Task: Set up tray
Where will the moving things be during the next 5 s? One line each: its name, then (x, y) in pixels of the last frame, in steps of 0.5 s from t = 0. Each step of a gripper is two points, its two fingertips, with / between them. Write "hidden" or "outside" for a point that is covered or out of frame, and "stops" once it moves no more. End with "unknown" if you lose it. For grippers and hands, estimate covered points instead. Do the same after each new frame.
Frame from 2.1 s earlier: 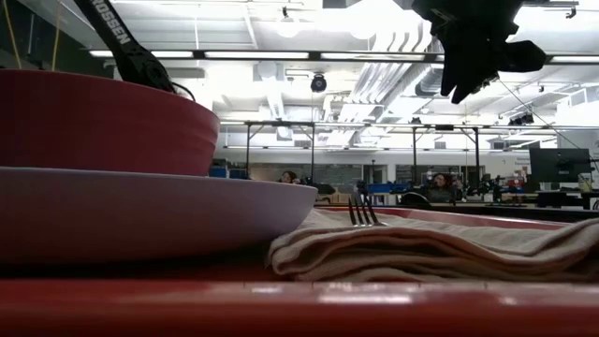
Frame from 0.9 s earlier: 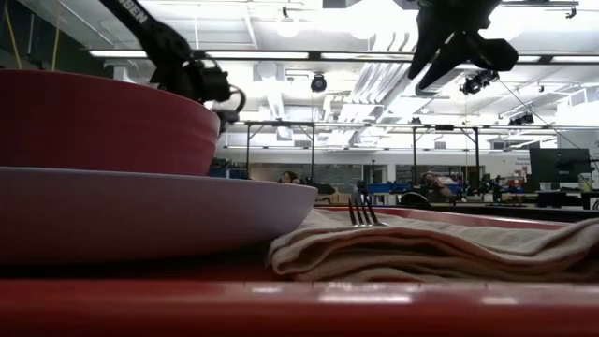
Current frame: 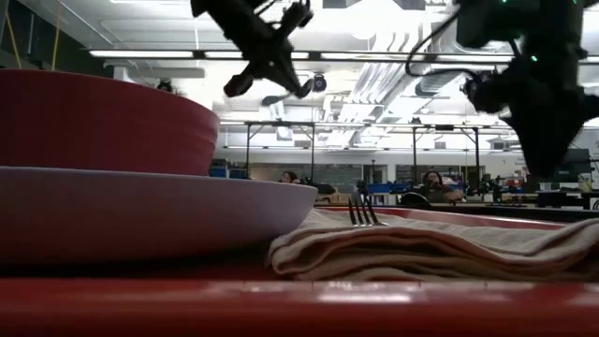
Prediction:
metal spoon: (285, 95) (315, 54) (328, 22) (339, 60) (356, 63) (368, 42) (375, 31) (365, 56) (354, 82) (341, 102) (332, 113)
robot's left gripper: (298, 81)/(300, 79) (323, 45)/(326, 42) (331, 19)/(335, 15) (341, 45)/(345, 41) (356, 45)/(360, 40) (363, 37)/(367, 33) (374, 22)/(378, 17) (366, 34)/(370, 29) (347, 62)/(350, 58) (339, 83)/(342, 80) (329, 92)/(333, 89)
robot's right gripper: (534, 175)/(541, 175) (533, 203)/(538, 205) (437, 126)/(441, 137) (389, 35)/(390, 52) (382, 39)/(385, 64) (368, 28)/(370, 67) (367, 30)/(368, 69) (371, 50)/(378, 88) (370, 61)/(381, 95) (352, 92)/(365, 123) (332, 95)/(347, 124)

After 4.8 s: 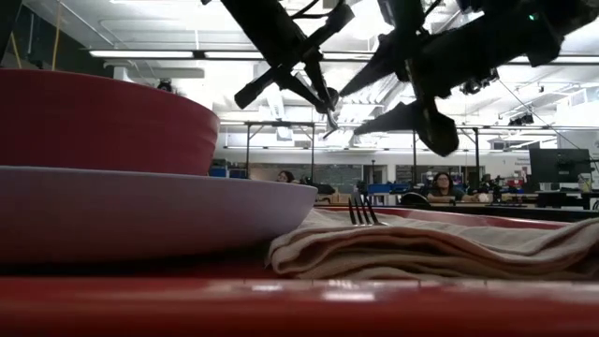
metal spoon: (331, 113) (333, 113) (335, 112) (337, 112) (339, 111) (330, 115) (313, 121) (296, 128) (304, 158) (314, 135) (323, 114)
robot's left gripper: (329, 92)/(333, 89) (331, 91)/(335, 88) (333, 90)/(336, 87) (335, 88)/(339, 85) (336, 87)/(340, 84) (336, 88)/(345, 80) (324, 95)/(337, 84) (311, 95)/(326, 84) (317, 89)/(333, 77) (300, 86)/(316, 75) (270, 87)/(283, 78)
robot's right gripper: (339, 95)/(352, 126) (330, 100)/(345, 126) (320, 110)/(333, 133) (327, 123)/(332, 130) (330, 126)/(330, 127) (326, 121)/(326, 121) (328, 124)/(328, 124) (324, 119)/(324, 119) (326, 118)/(326, 118) (328, 106)/(328, 106) (348, 82)/(348, 82)

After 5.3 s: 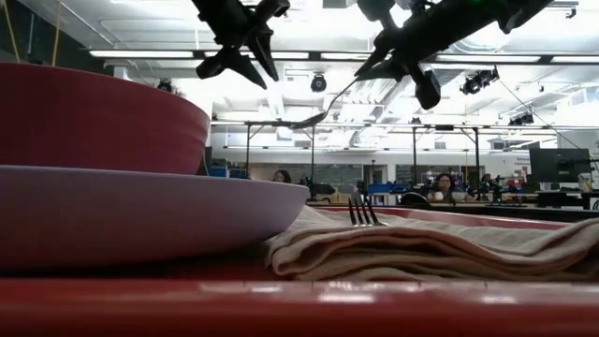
metal spoon: (328, 109) (334, 103) (340, 87) (350, 67) (358, 57) (357, 54) (352, 53) (347, 51) stops
robot's left gripper: (264, 75)/(276, 65) (244, 91)/(255, 83) (226, 115)/(237, 108) (256, 95)/(265, 83) (291, 54)/(298, 36) (296, 52)/(303, 34) (303, 58)/(310, 40) stops
robot's right gripper: (354, 75)/(354, 75) (367, 68)/(367, 68) (369, 65)/(369, 65) (383, 36)/(383, 36) (396, 26)/(396, 26) (390, 24)/(390, 24) (389, 23)/(389, 23) (381, 26)/(381, 26) (384, 27)/(384, 27) (380, 31)/(380, 31) (379, 23)/(379, 23)

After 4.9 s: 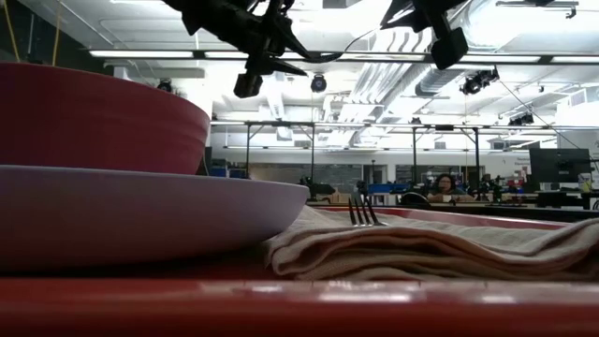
metal spoon: (345, 48) (346, 47) (347, 46) (344, 49) (341, 54) (337, 58) (328, 64) (311, 69) (309, 69) (320, 66) (330, 62)
robot's left gripper: (304, 58)/(312, 40) (312, 51)/(316, 41) (314, 45)/(314, 44) (310, 47)/(310, 46) (303, 50)/(304, 49) (293, 64)/(293, 63) (272, 69)/(272, 69) (245, 66)/(245, 66) (241, 57)/(241, 57) (262, 52)/(262, 51) (263, 47)/(263, 47)
robot's right gripper: (379, 23)/(379, 23) (378, 22)/(378, 22) (379, 23)/(379, 23) (377, 19)/(377, 19) (373, 14)/(373, 14) (370, 4)/(377, 21) (375, 6)/(384, 26) outside outside (354, 3)/(351, 10) (339, 37)/(336, 38)

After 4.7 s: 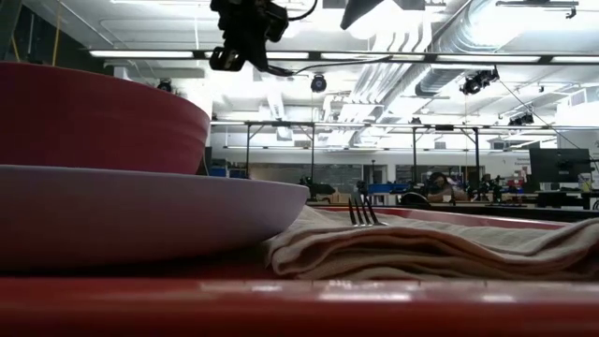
metal spoon: (325, 65) (333, 60) (339, 58) (339, 59) (338, 64) (343, 64) (349, 64) (353, 63) (355, 63) (357, 63) (364, 65)
robot's left gripper: (262, 50)/(262, 50) (268, 46)/(269, 46) (275, 43)/(275, 43) (275, 43)/(275, 43) (271, 47)/(271, 47) (280, 50)/(280, 50) (286, 48)/(286, 48) (288, 45)/(288, 45) (288, 45)/(288, 45) (288, 44)/(288, 44) (293, 51)/(297, 45)
robot's right gripper: (345, 23)/(342, 26) (338, 42)/(335, 42) (337, 49)/(335, 49) (338, 57)/(336, 57) (329, 53)/(328, 52) (342, 63)/(340, 64) (349, 74)/(346, 74) (349, 77)/(347, 78) (349, 78)/(349, 78) (349, 78)/(349, 78) (354, 80)/(354, 80)

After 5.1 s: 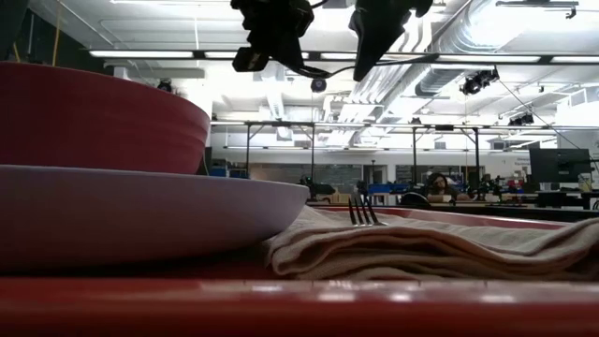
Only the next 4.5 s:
metal spoon: (366, 66) (370, 67) (363, 65) (341, 56) (322, 91) (333, 126) (344, 157) (346, 180) (348, 197) (332, 223)
robot's left gripper: (295, 52)/(299, 45) (301, 50)/(306, 42) (232, 72)/(236, 70) (195, 74)/(198, 74) (170, 76)/(174, 75) (179, 73)/(182, 72) (185, 71)/(188, 70) (190, 69)/(193, 67) stops
robot's right gripper: (356, 81)/(356, 81) (365, 83)/(365, 83) (370, 77)/(370, 77) (342, 59)/(342, 59) (315, 96)/(315, 96) (311, 166)/(311, 166) (326, 173)/(326, 173) (325, 215)/(325, 215) (333, 220)/(336, 221) (331, 220)/(340, 223)

